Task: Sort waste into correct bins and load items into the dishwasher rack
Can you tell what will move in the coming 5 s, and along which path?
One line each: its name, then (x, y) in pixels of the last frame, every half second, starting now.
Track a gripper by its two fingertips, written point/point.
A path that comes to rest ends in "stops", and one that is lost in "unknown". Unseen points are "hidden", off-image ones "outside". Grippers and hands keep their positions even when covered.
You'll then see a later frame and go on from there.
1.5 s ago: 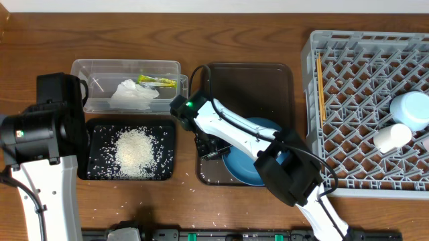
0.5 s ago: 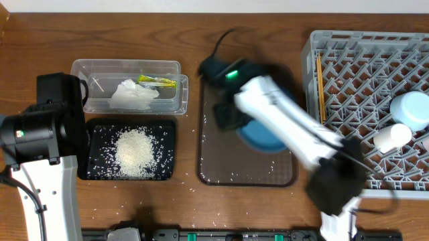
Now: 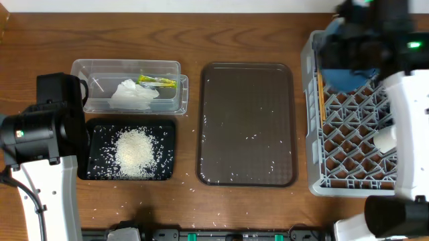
dark blue bowl: (348, 54) (348, 42) (349, 29) (360, 35) (367, 64) (365, 68) stops
robot's right gripper: (324, 51)/(324, 51) (342, 31)/(342, 31) (349, 34)/(349, 34) (358, 45)/(359, 47) (375, 46)/(392, 60) (388, 47)/(409, 62) (377, 75)/(397, 88) (348, 106)/(384, 113) (334, 128)/(371, 136) (336, 130)/(373, 138) (339, 138)/(383, 134)

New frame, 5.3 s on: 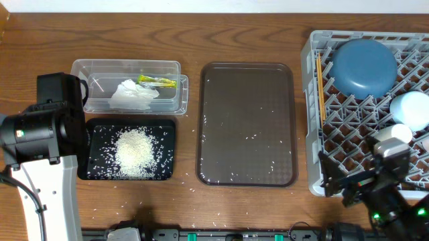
robot's left gripper: (10, 181)/(30, 142) (10, 181)/(30, 142) (10, 181)/(30, 142) (10, 181)/(30, 142) (10, 181)/(30, 142) (10, 181)/(30, 142) (10, 181)/(30, 142) (10, 181)/(30, 142) (9, 181)/(29, 142) (31, 183)/(49, 144) (72, 136)/(105, 114)
robot's right gripper: (320, 151)/(363, 137) (298, 152)/(335, 133) (292, 150)/(327, 131) (291, 146)/(325, 130) (293, 146)/(327, 133) stops

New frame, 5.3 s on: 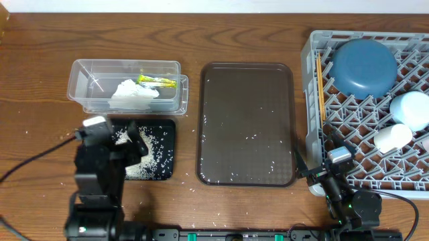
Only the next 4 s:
robot's left gripper: (104, 133)/(136, 124) (119, 133)/(150, 129) (120, 137)/(151, 134) (118, 135)/(149, 132) (121, 138)/(151, 136) stops

